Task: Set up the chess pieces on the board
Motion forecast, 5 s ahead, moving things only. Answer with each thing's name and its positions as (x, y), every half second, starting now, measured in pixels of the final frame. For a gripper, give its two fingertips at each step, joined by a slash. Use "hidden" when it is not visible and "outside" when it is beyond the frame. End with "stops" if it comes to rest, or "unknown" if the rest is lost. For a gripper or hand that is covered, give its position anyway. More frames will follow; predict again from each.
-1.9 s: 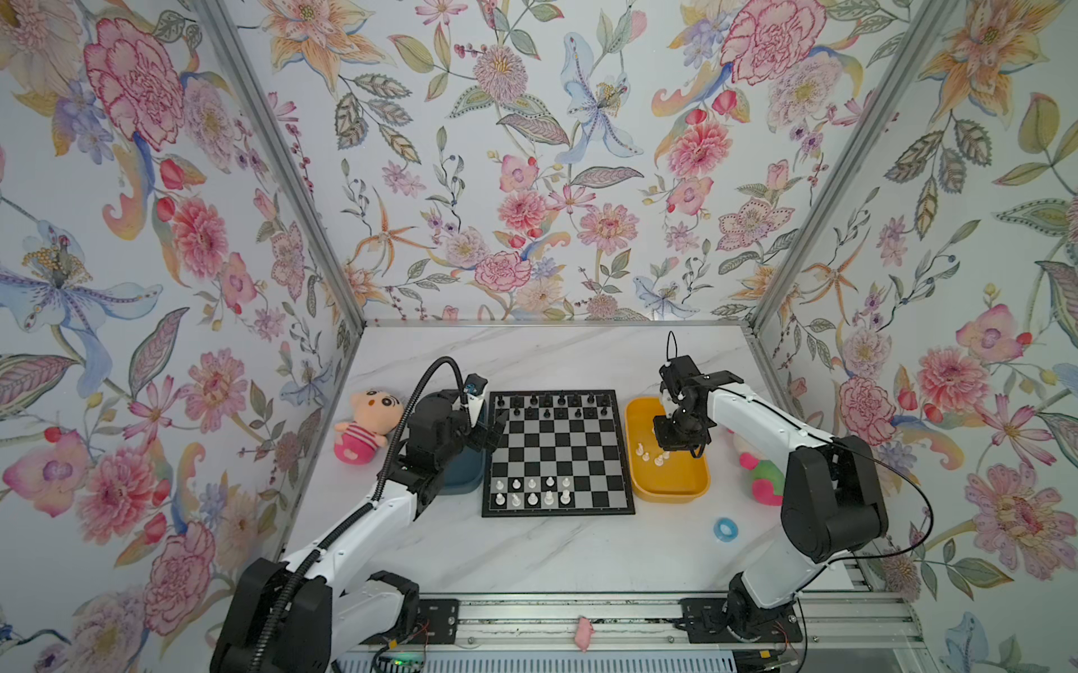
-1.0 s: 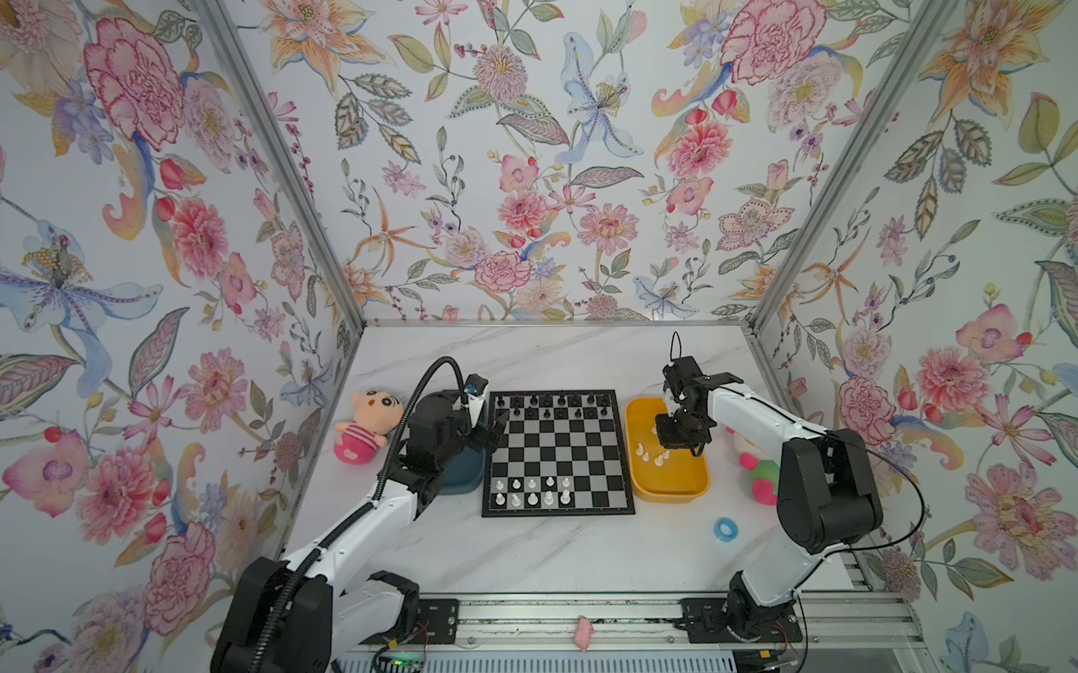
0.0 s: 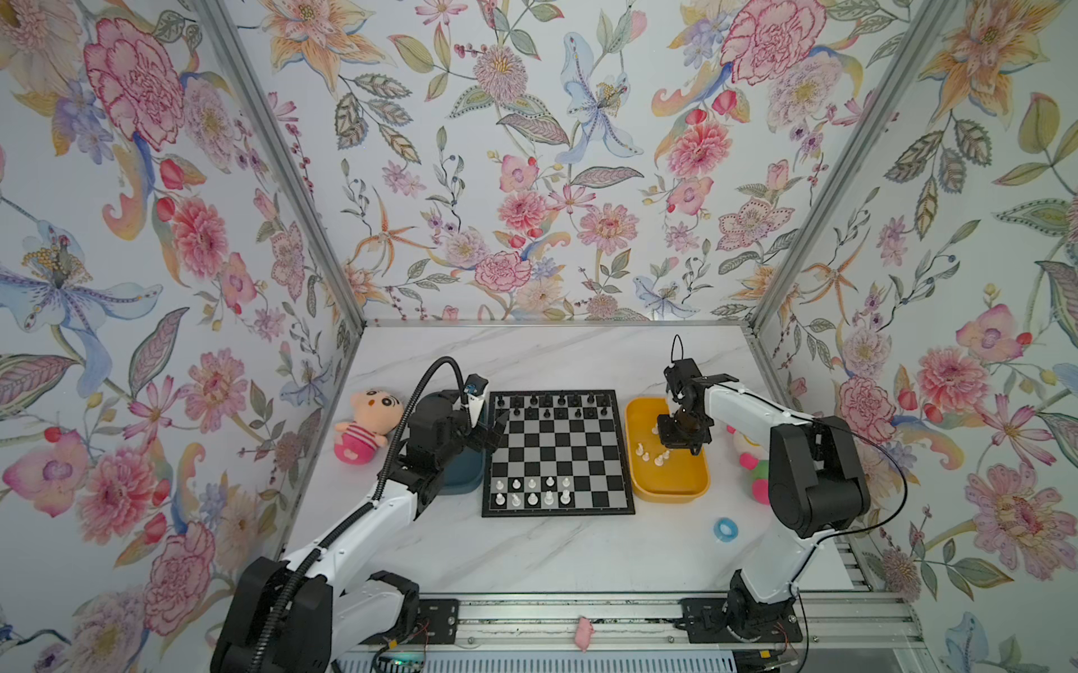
robot's left gripper: (469, 392)/(507, 413) (469, 392)/(508, 413) (469, 392)/(507, 413) (468, 391)/(507, 412) (465, 390)/(505, 412) (464, 393)/(504, 414) (463, 393)/(503, 414) (463, 393)/(503, 414) (463, 393)/(503, 414) (465, 390)/(505, 411) (473, 350)/(513, 366)
robot's right gripper: (669, 446)/(677, 446) (669, 446)/(675, 446) (671, 446)/(673, 446) (660, 428)/(662, 428) (614, 444)/(616, 443) (587, 472)/(589, 471) (583, 480)/(585, 479) (582, 482)/(584, 481) (578, 486)/(586, 483) (606, 438)/(617, 435) (646, 432)/(657, 433)

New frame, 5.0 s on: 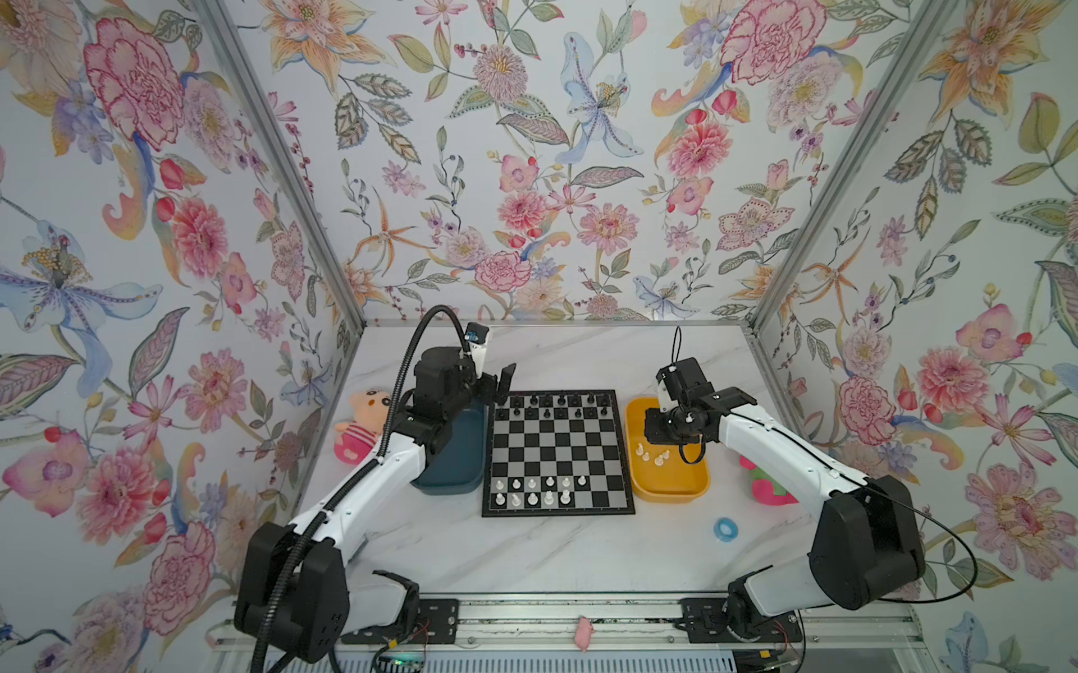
robot's left gripper: (473, 350)/(513, 366) (469, 360)/(510, 370) (464, 362)/(506, 371) (465, 362)/(506, 371) (465, 362)/(506, 370) (465, 362)/(506, 370) (465, 362)/(506, 371) (465, 362)/(506, 370) (463, 364)/(505, 374) (461, 373)/(503, 384) (460, 377)/(503, 390)
robot's right gripper: (646, 432)/(657, 433) (638, 431)/(647, 432) (638, 436)/(647, 436) (640, 444)/(650, 444) (637, 449)/(646, 448) (636, 445)/(642, 445) (636, 446)/(642, 446) (638, 445)/(640, 445) (637, 422)/(639, 421) (604, 461)/(606, 460) (602, 482)/(604, 482)

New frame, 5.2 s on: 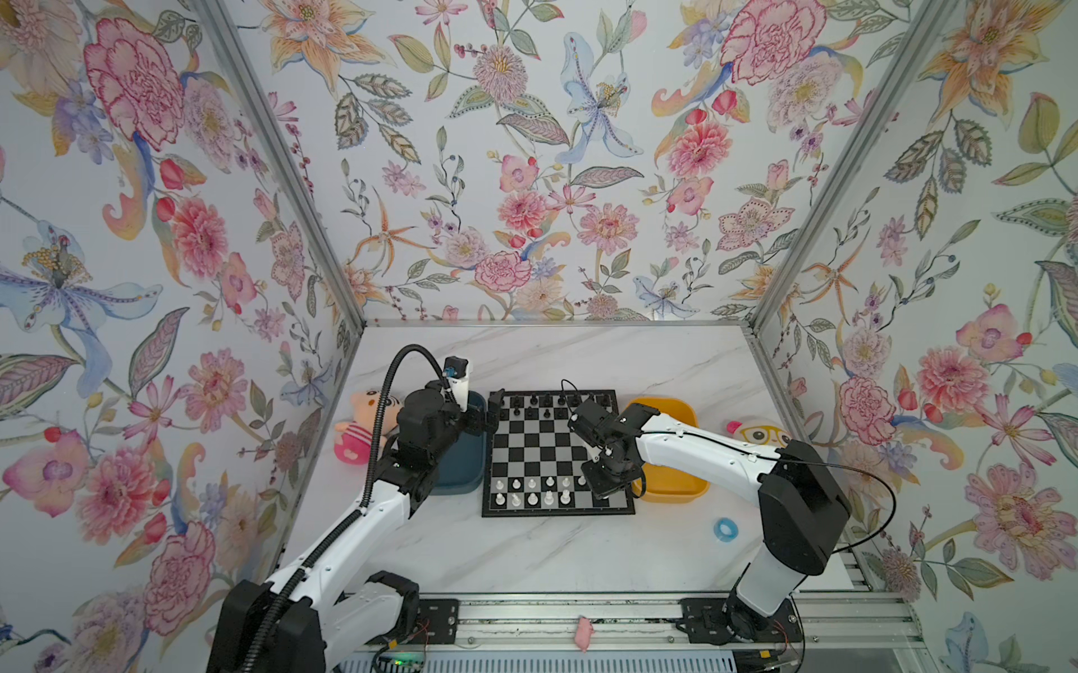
robot's right gripper: (603, 489)/(605, 488) (601, 493)/(603, 492) (599, 496)/(605, 493) (595, 487)/(606, 482) (623, 438)/(638, 435) (658, 435)/(673, 434) (661, 448)/(671, 448) (660, 453)/(667, 452) stops

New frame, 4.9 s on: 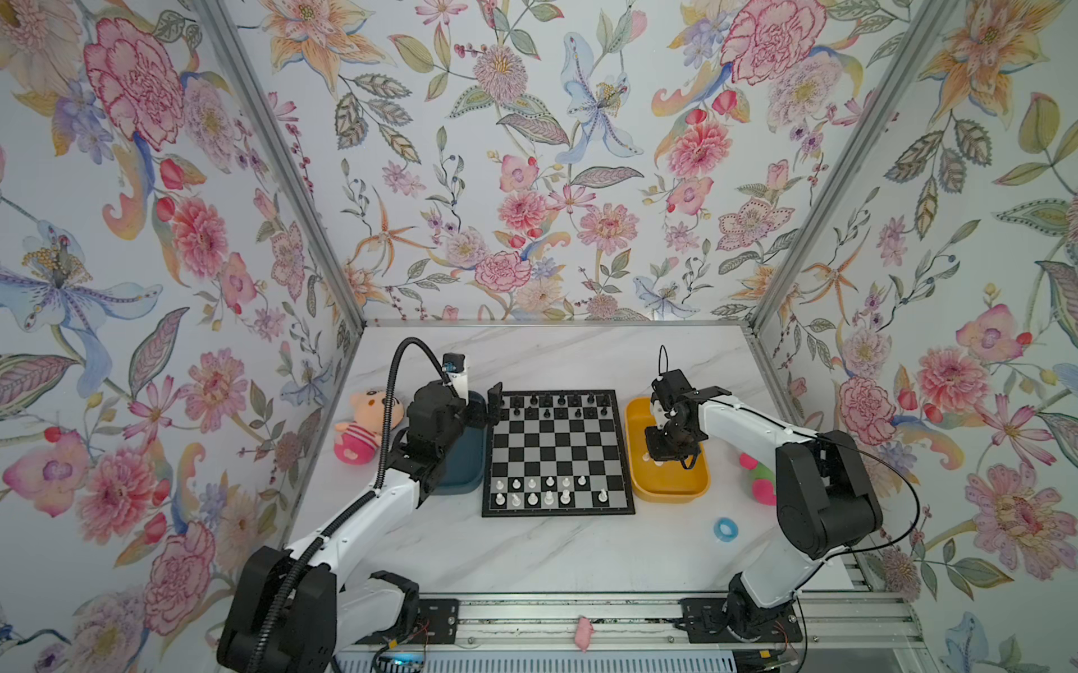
white chess bishop: (659, 461) (659, 461) hidden hidden hidden hidden hidden hidden hidden hidden (584, 498)
robot's right gripper: (655, 457)/(662, 457) (656, 458)/(660, 457) (660, 445)/(663, 445) (620, 457)/(623, 456) (588, 480)/(591, 478) (585, 496)/(588, 494) (582, 498)/(585, 496) (582, 496)/(585, 495) (583, 498)/(586, 496) (581, 498)/(588, 494) (591, 474)/(601, 470)

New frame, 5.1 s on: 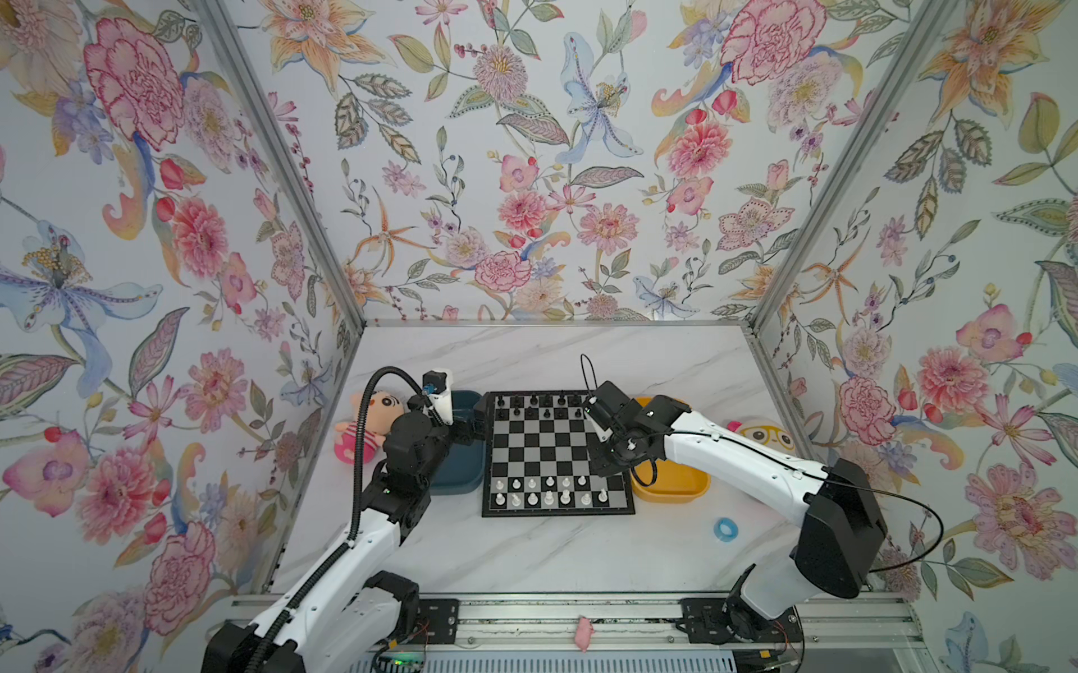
robot's right gripper: (598, 465)/(608, 461) (648, 427)/(659, 426) (659, 425)/(668, 425) (658, 426)/(667, 426) (654, 421)/(663, 422) (654, 425)/(662, 425) (653, 427)/(660, 428) (654, 427)/(658, 427) (654, 425)/(657, 425) (634, 441)/(637, 440) (621, 483)/(624, 482)

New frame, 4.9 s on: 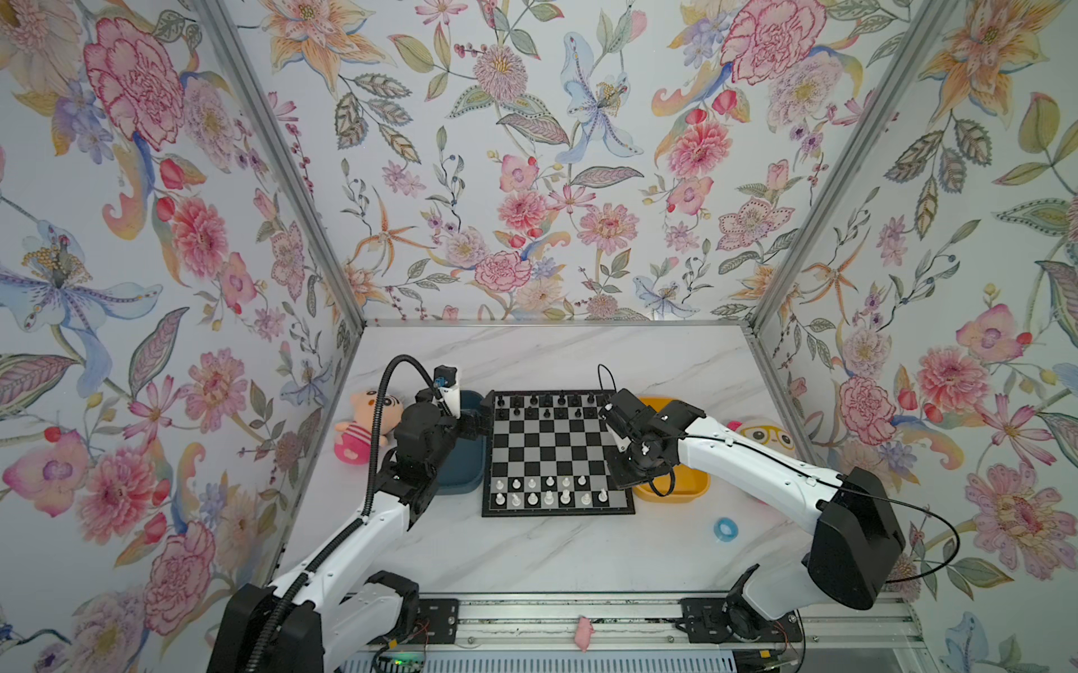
robot's right gripper: (622, 478)/(625, 477) (620, 492)/(624, 491) (618, 497)/(621, 497) (616, 498)/(623, 496) (615, 489)/(625, 487) (641, 450)/(652, 449) (654, 450)/(668, 449) (665, 452)/(679, 453) stops

